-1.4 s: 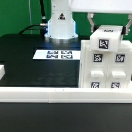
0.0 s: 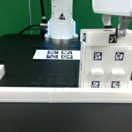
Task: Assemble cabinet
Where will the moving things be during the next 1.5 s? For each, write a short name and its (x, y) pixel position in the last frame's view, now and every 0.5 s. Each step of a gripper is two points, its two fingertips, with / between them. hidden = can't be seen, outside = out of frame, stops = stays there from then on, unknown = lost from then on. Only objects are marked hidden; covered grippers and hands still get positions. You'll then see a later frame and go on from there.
white cabinet top: (108, 37) (109, 36) (106, 37) (105, 37)
white cabinet body with doors: (106, 67) (105, 65) (103, 66) (103, 66)
gripper: (109, 33)/(119, 36) (114, 32)/(116, 36) (115, 32)/(119, 37) (116, 33)/(121, 37)

